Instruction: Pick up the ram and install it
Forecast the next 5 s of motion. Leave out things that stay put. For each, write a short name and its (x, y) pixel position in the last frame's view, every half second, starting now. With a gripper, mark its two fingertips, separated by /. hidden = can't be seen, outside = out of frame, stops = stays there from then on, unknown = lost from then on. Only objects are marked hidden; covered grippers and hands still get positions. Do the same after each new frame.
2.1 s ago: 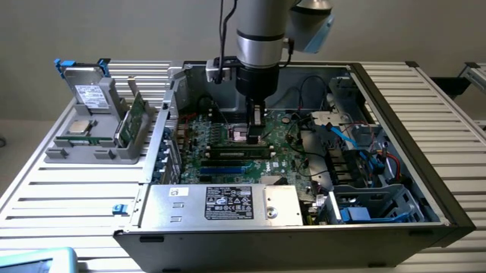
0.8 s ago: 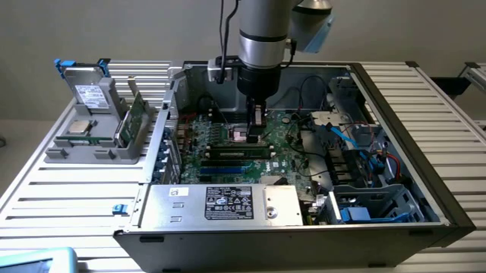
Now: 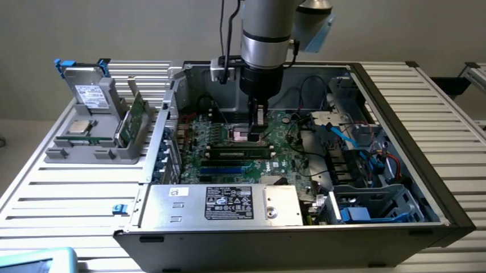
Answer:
black robot gripper: (253, 142)/(253, 140) (257, 141)/(257, 139) (258, 143)/(258, 140) (258, 143)/(258, 141) (258, 144)/(258, 141) (259, 145)/(259, 143) (259, 146)/(259, 144) stops

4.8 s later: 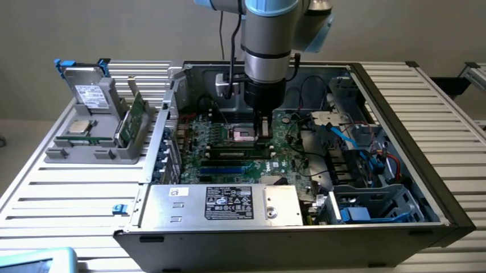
black robot gripper: (260, 149)/(260, 146) (260, 149)/(260, 147) (258, 149)/(258, 147) (252, 149)/(252, 146) (247, 148)/(247, 146) (242, 148)/(242, 145) (237, 147)/(237, 145) stops

